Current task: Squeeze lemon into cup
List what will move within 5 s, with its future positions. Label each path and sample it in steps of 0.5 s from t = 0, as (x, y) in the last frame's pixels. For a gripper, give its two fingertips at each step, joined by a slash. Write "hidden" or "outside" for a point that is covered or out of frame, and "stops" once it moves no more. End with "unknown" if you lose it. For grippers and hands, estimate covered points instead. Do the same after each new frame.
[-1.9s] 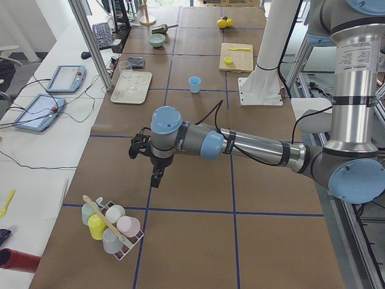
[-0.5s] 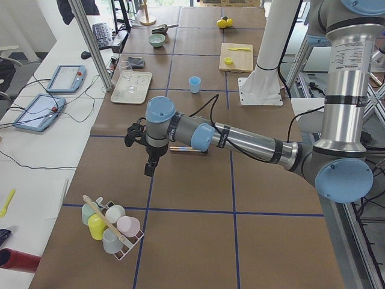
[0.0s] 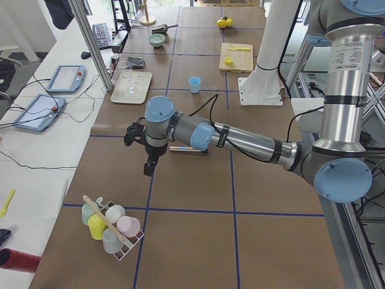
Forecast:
robot's left gripper: (150, 174)/(159, 156) (154, 183)/(166, 165) stops
robot's right gripper: (196, 3)/outside (193, 15)/(191, 11) (202, 37)/(201, 32) (216, 52)/(215, 46) (224, 61)/(223, 54) (225, 63)/(224, 57) (227, 64)/(226, 58) stops

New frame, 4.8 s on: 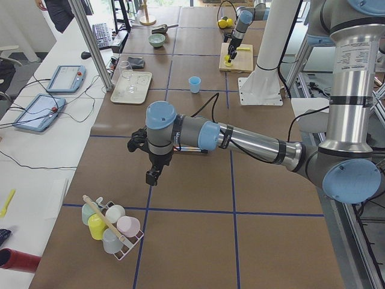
yellow lemon slice: (227, 58) (225, 56) (221, 55) (214, 58) (207, 62) (200, 67) (193, 72) (193, 74) hidden hidden hidden
yellow lemon slice: (227, 59) (224, 56) (223, 58) (223, 67) (223, 74) stops
robot's left gripper: (154, 184)/(166, 166) (155, 184)/(166, 166) (154, 183)/(166, 165) (154, 182)/(165, 165) (154, 184)/(166, 166) (155, 184)/(167, 166) (155, 185)/(167, 166) (155, 185)/(167, 166) (155, 184)/(166, 166) (149, 175)/(162, 158) (132, 156)/(149, 144)
robot's right gripper: (228, 63)/(227, 59) (226, 60)/(225, 56) (222, 60)/(222, 57) (216, 63)/(216, 60) (207, 67)/(208, 63) (198, 72)/(199, 68) (193, 78)/(194, 74) (193, 80)/(194, 75) (194, 80)/(195, 71) (190, 65)/(191, 57) (181, 43)/(179, 36)

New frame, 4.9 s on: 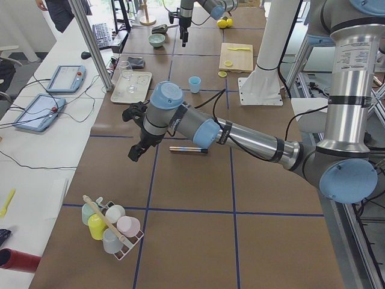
steel muddler with black tip: (188, 149) (188, 149) (188, 149) (188, 149) (188, 149) (188, 148) (188, 147) (186, 140) (175, 112) (172, 92) (175, 80)
robot's left gripper: (136, 161)/(153, 147) (131, 145)/(148, 131) (149, 141)/(161, 127) (162, 147)/(167, 135) (176, 151)/(178, 142) (179, 154)/(181, 145) (179, 152)/(180, 146) (178, 145)/(179, 141) (166, 112)/(169, 109) (162, 76)/(165, 73) (168, 50)/(172, 47)
robot's right gripper: (183, 48)/(181, 41) (181, 26)/(178, 20) (191, 15)/(189, 9) (194, 12)/(192, 6) (194, 11)/(193, 5) (194, 10)/(193, 5) (194, 10)/(193, 4) (194, 10)/(193, 4) (194, 10)/(193, 4) (195, 9)/(194, 3) (197, 5)/outside

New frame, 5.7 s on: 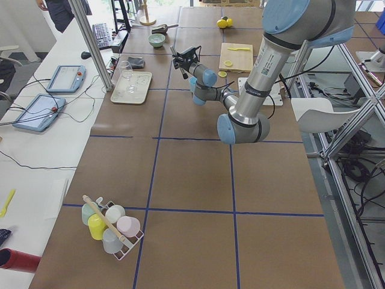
steel muddler with black tip: (179, 63) (182, 66) (185, 69) (188, 68) (187, 58) (179, 59) (173, 75) (168, 90) (171, 110) (175, 131) (178, 140)
robot's left gripper: (173, 56)/(177, 54) (178, 56)/(182, 54) (181, 61)/(184, 59) (184, 64)/(187, 62) (182, 50)/(185, 48) (172, 52)/(176, 51) (164, 70)/(168, 68) (158, 88)/(161, 86) (162, 111)/(164, 108) (165, 133)/(167, 129) (167, 144)/(168, 140)

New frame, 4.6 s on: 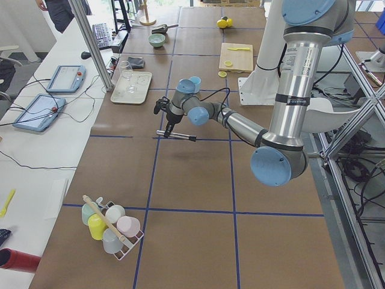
steel muddler with black tip: (176, 135) (178, 142) (181, 144) (185, 146) (185, 146) (185, 146) hidden hidden (185, 146) hidden hidden
robot's left gripper: (166, 137)/(167, 133) (168, 145)/(168, 142) (174, 148)/(174, 144) (175, 149)/(176, 143) (173, 145)/(178, 134) (155, 156)/(166, 144) (143, 191)/(158, 175) (165, 206)/(174, 186) (176, 203)/(183, 182) (174, 207)/(181, 186) (173, 208)/(180, 187)

